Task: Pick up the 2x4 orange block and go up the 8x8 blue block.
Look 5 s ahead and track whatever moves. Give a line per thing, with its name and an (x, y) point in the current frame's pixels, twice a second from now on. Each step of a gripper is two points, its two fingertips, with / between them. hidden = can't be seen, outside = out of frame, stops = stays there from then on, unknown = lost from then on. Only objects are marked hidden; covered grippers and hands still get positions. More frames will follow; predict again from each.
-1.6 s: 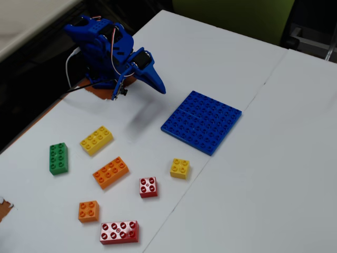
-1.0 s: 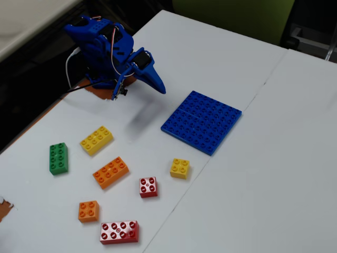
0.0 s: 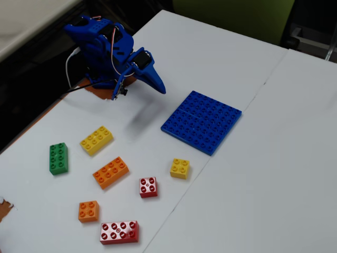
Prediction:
gripper: (163, 99)/(163, 99) (165, 98)/(165, 98) (162, 89)/(162, 89) (155, 93)/(156, 93) (146, 120)/(147, 121) (135, 145)/(144, 149) (116, 148)/(134, 157) (107, 151)/(125, 163) (110, 157)/(135, 175) (111, 157)/(135, 178) (105, 151)/(135, 176)

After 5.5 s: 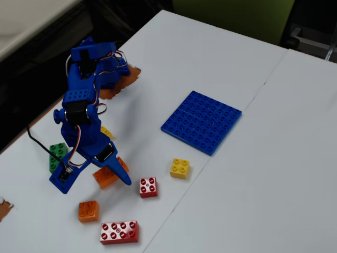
orange 2x4 block: (111, 172) (111, 172) (109, 172) (109, 172) (109, 172) (117, 163) (110, 144) (148, 106) (185, 89) (210, 83) (200, 87)
gripper: (103, 166)/(127, 189) (105, 166)/(122, 182) (108, 165)/(117, 174) (109, 166)/(124, 179) (107, 167)/(116, 175) (115, 159)/(124, 165) (106, 144)/(119, 146) (144, 107)/(158, 102) (185, 87)/(197, 79) (204, 92)/(212, 83) (194, 94)/(201, 85)

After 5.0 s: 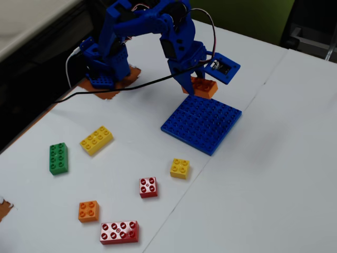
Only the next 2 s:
orange 2x4 block: (200, 87) (197, 96) (198, 98) stops
gripper: (194, 94)/(201, 85) (190, 102)/(199, 94) (191, 106)/(200, 98) stops

